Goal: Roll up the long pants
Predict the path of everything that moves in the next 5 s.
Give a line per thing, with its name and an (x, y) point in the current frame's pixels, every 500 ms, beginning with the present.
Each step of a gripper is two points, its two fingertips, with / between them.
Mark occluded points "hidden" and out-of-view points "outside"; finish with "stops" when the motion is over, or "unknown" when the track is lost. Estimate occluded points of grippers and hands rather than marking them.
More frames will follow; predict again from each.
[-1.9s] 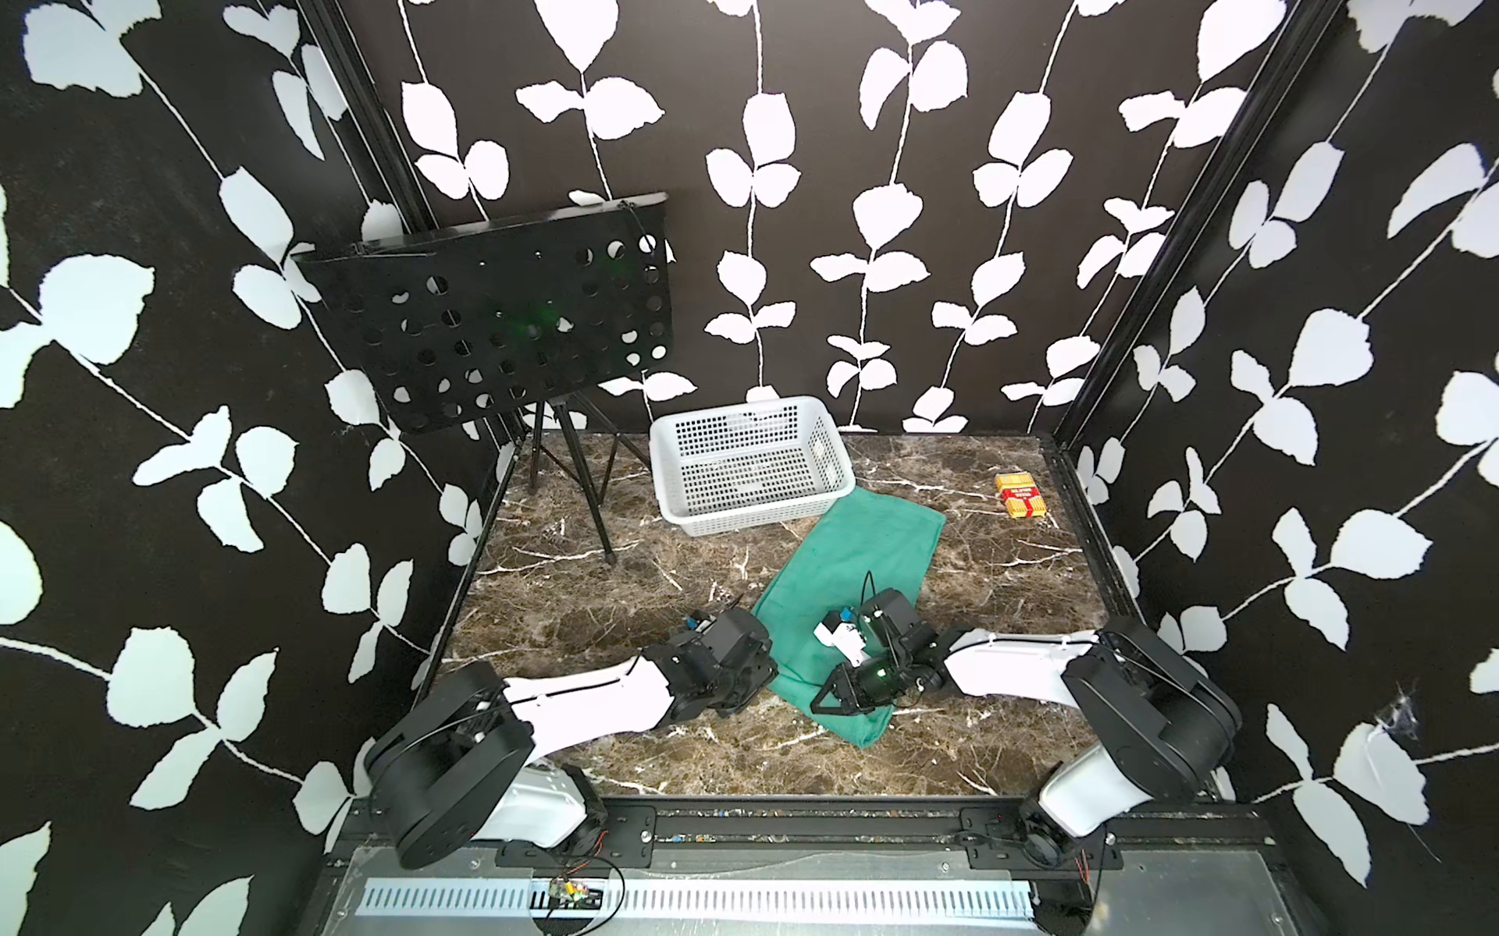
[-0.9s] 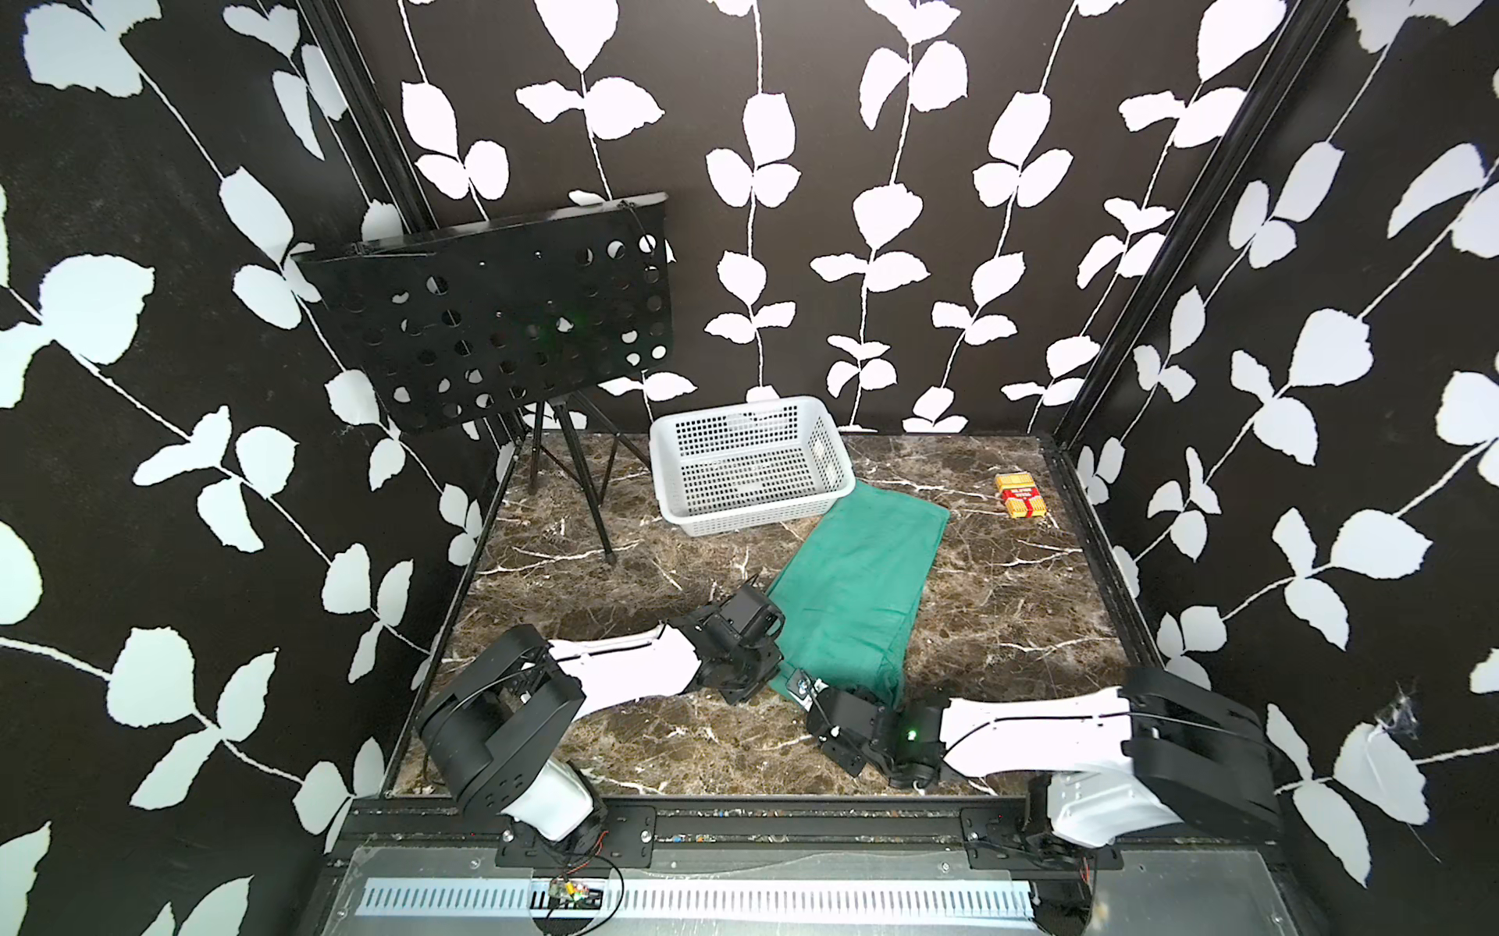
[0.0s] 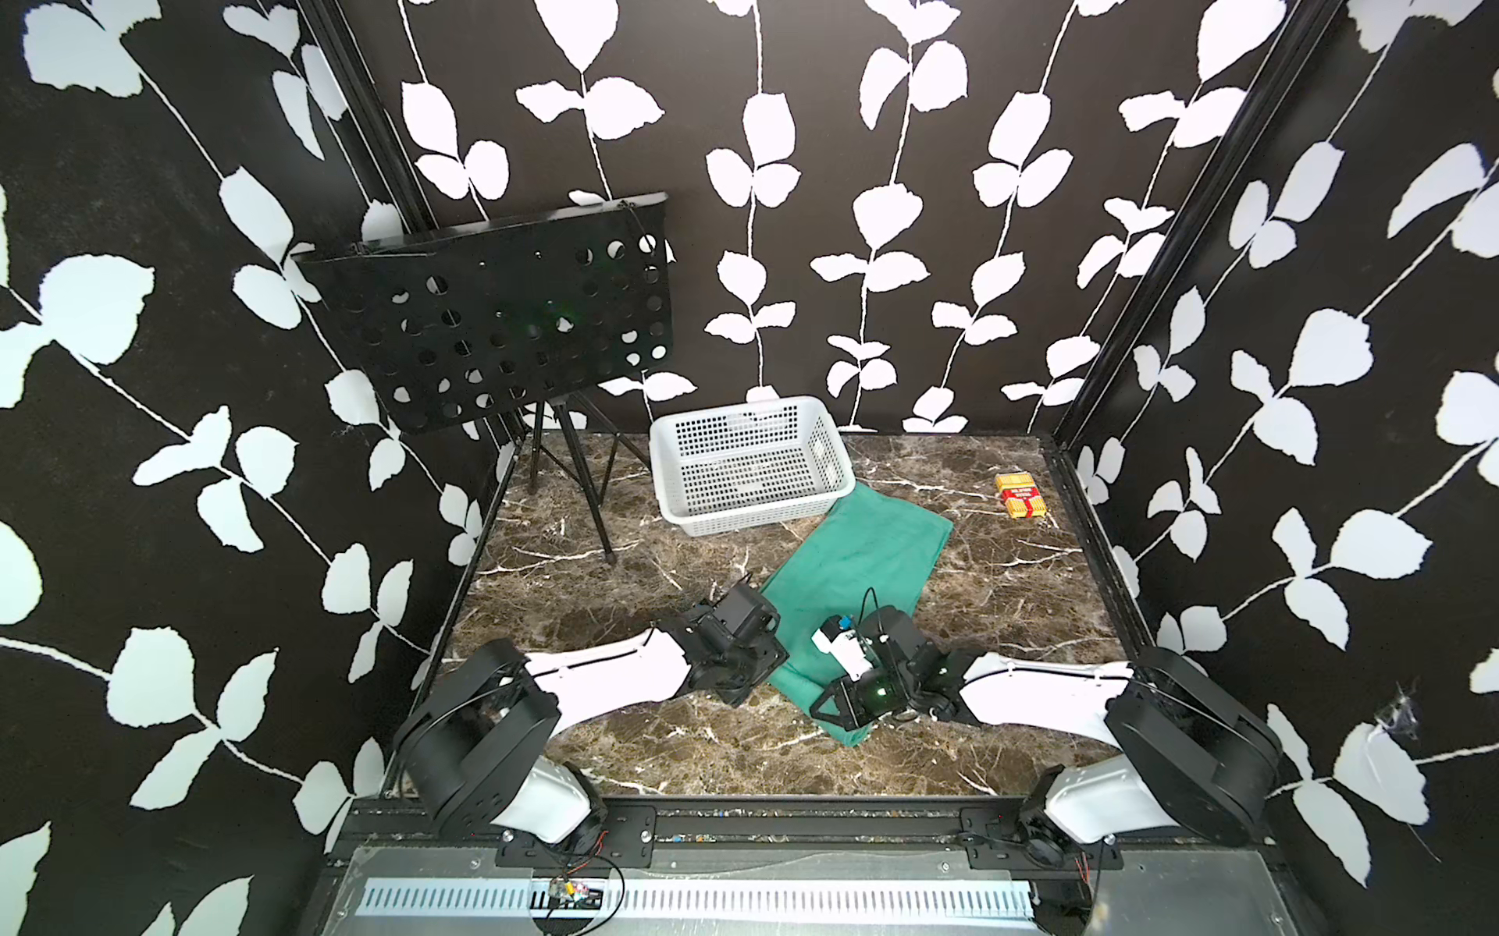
robot's left gripper: (753, 681)/(783, 653) (769, 656)/(770, 655) (768, 660)/(770, 658) (769, 661)/(770, 659) (756, 649)/(786, 624) (738, 673)/(770, 646) (758, 674)/(786, 651) (774, 657)/(783, 649) (780, 654)/(784, 650) (769, 668)/(773, 664) (739, 680)/(757, 662)
robot's right gripper: (812, 712)/(815, 711) (831, 707)/(843, 702) (812, 732)/(832, 697) (812, 704)/(820, 687) (821, 693)/(824, 689) (816, 700)/(819, 697) (815, 699)/(817, 698) (828, 690)/(830, 690) (815, 703)/(840, 672) (812, 719)/(823, 696) (804, 715)/(807, 710)

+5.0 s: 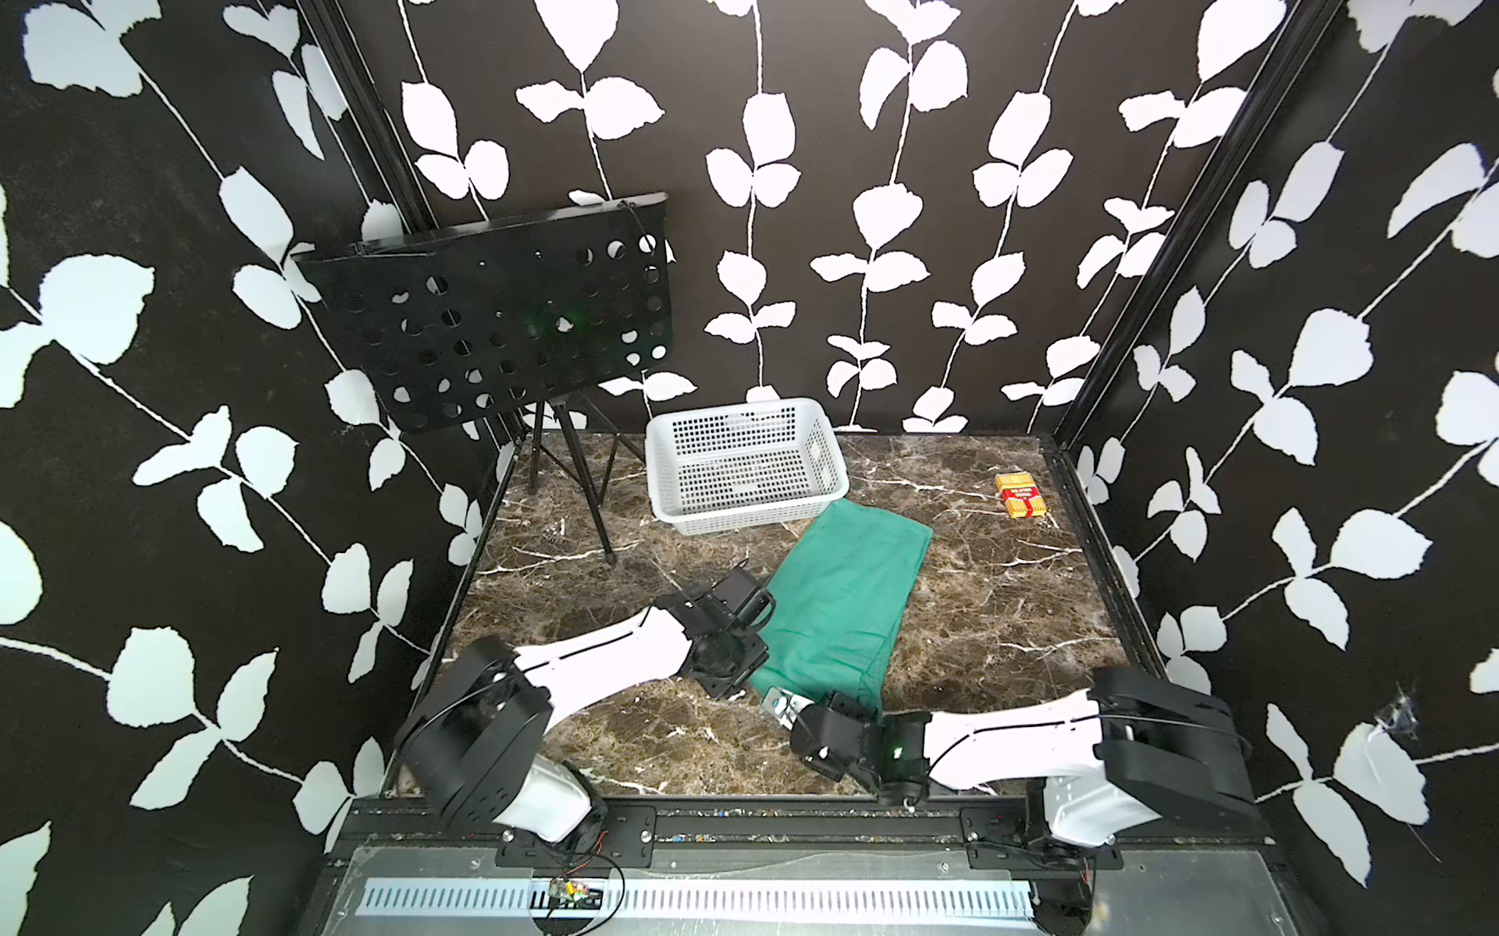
robot's right gripper: (804, 715)/(807, 710) (800, 715)/(803, 712) (805, 710)/(807, 707) (810, 710)/(825, 695) (810, 739)/(824, 707) (814, 708)/(817, 703) (807, 712)/(811, 707) (806, 711)/(809, 709) (816, 706)/(826, 702) (818, 712)/(839, 681) (823, 702)/(831, 687)

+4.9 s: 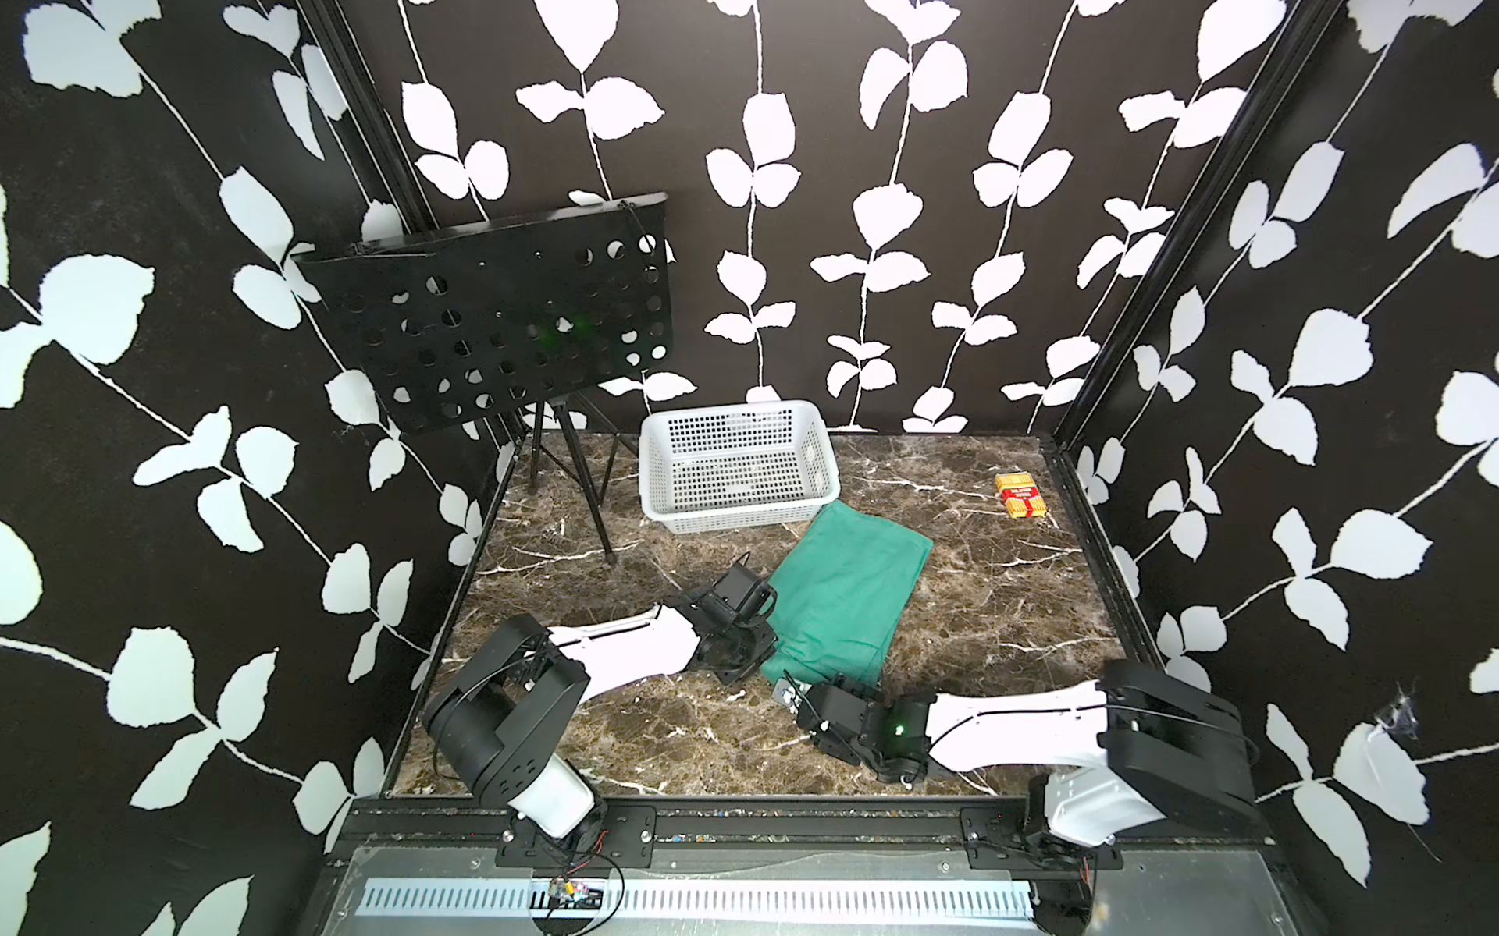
green long pants: (843, 608) (839, 611) (836, 625) (839, 629) (841, 629) (835, 627) (826, 625) (829, 623) (837, 620) (825, 625) (808, 629)
robot's left gripper: (760, 662)/(770, 651) (744, 666)/(769, 640) (723, 677)/(750, 653) (738, 685)/(772, 660) (741, 656)/(776, 632) (726, 652)/(754, 637) (703, 654)/(741, 630) (707, 680)/(739, 656) (744, 668)/(770, 646) (753, 663)/(765, 654) (725, 692)/(736, 683)
robot's right gripper: (818, 715)/(833, 684) (830, 696)/(834, 690) (825, 715)/(828, 711) (814, 719)/(818, 717) (820, 716)/(823, 714) (821, 710)/(825, 708) (820, 706)/(823, 704) (821, 708)/(824, 706) (828, 704)/(832, 702) (836, 696)/(857, 679) (793, 731)/(810, 691)

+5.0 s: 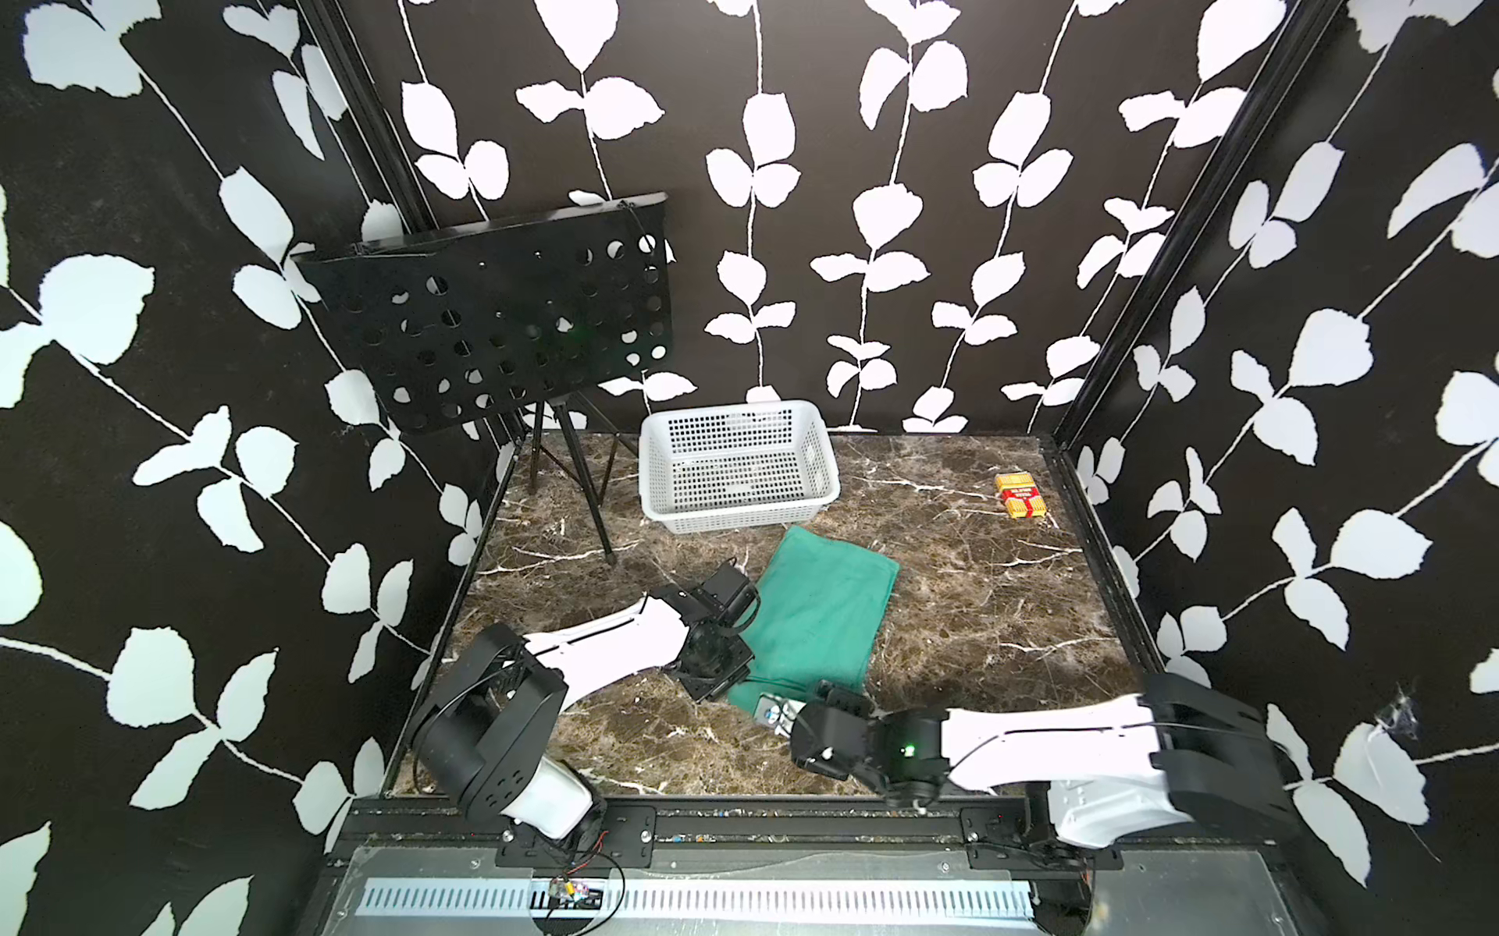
green long pants: (810, 629) (777, 629) (764, 631) (767, 632) (770, 632) (769, 627) (766, 623) (773, 627) (777, 630) (774, 631) (762, 624)
robot's left gripper: (727, 691)/(738, 681) (697, 706)/(711, 692) (660, 700)/(691, 667) (687, 707)/(717, 676) (692, 707)/(715, 678) (693, 707)/(717, 676) (678, 708)/(706, 670) (695, 703)/(728, 659) (713, 671)/(724, 656) (709, 674)/(717, 664) (707, 677)/(715, 665)
robot's right gripper: (794, 731)/(811, 690) (777, 722)/(781, 714) (765, 722)/(769, 716) (770, 714)/(774, 711) (780, 692)/(798, 677) (777, 732)/(787, 689) (770, 712)/(773, 700) (772, 709)/(776, 700) (776, 704)/(782, 694) (770, 719)/(785, 673) (773, 717)/(786, 683)

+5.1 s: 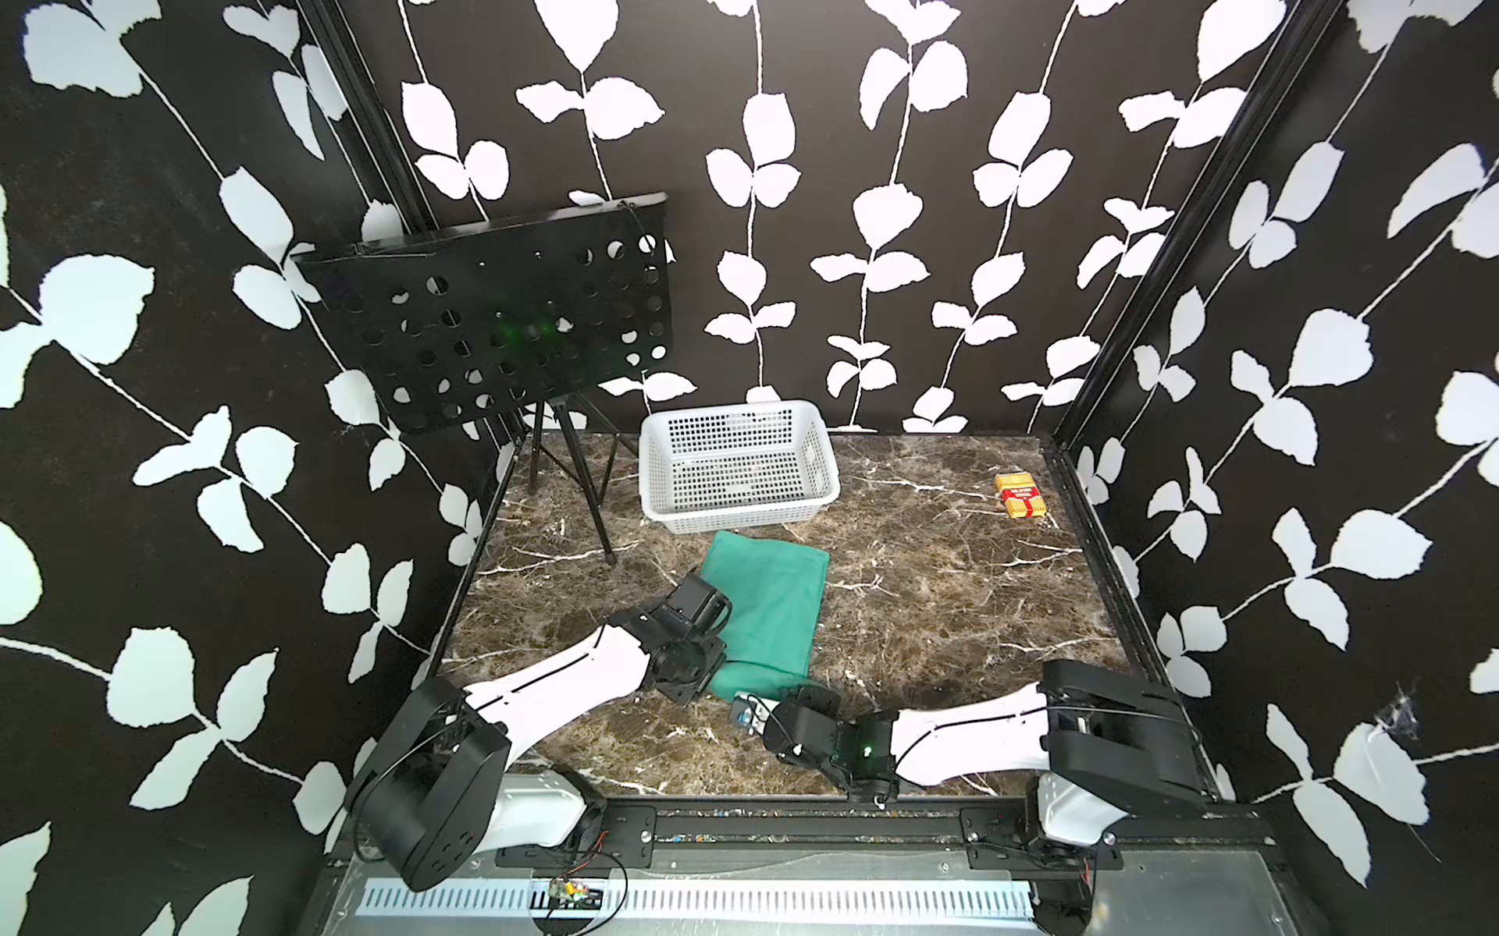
robot's left gripper: (702, 681)/(714, 664) (669, 694)/(697, 651) (670, 705)/(701, 665) (678, 690)/(706, 654) (690, 682)/(710, 655) (691, 682)/(709, 655) (676, 688)/(705, 645) (689, 689)/(723, 647) (707, 677)/(734, 646) (728, 663)/(741, 648) (728, 666)/(741, 649)
robot's right gripper: (777, 706)/(783, 690) (765, 704)/(768, 695) (737, 704)/(740, 699) (742, 690)/(746, 689) (754, 672)/(777, 651) (743, 718)/(755, 672) (750, 686)/(753, 677) (763, 692)/(767, 683) (773, 687)/(777, 683) (778, 676)/(802, 649) (765, 696)/(778, 653)

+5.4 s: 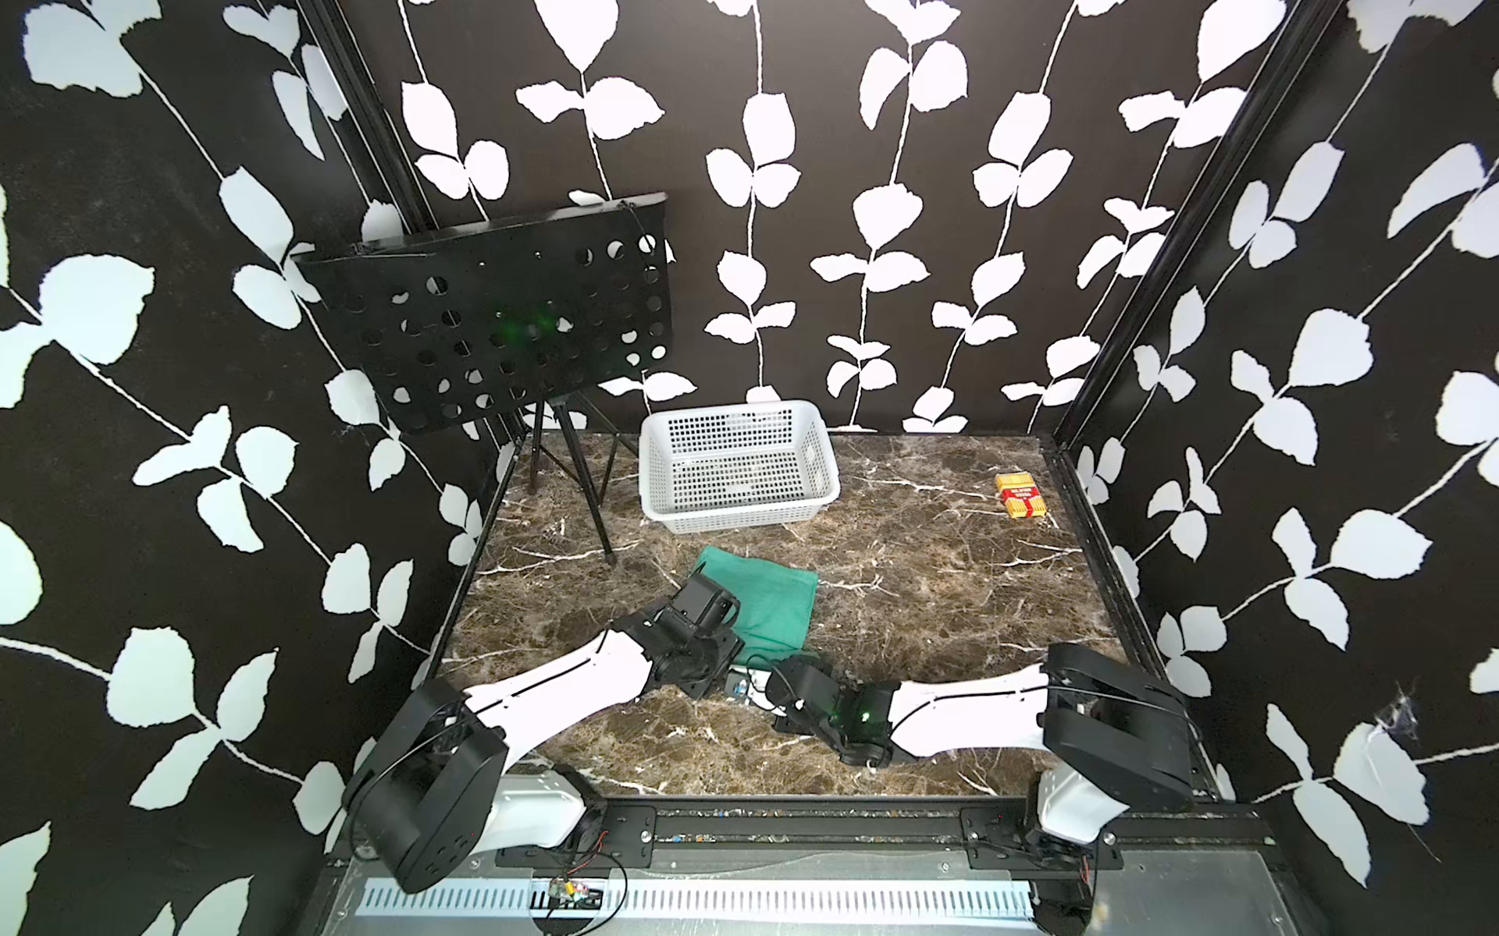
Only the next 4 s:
green long pants: (752, 618) (755, 626) (758, 634) (762, 636) (757, 630) (746, 623) (734, 636) (735, 645) (746, 643)
robot's right gripper: (771, 676)/(774, 667) (769, 680)/(774, 670) (772, 676)/(775, 672) (787, 660)/(810, 645) (770, 701)/(789, 654) (774, 669)/(778, 660) (761, 669)/(766, 658) (765, 668)/(769, 665) (778, 656)/(787, 658)

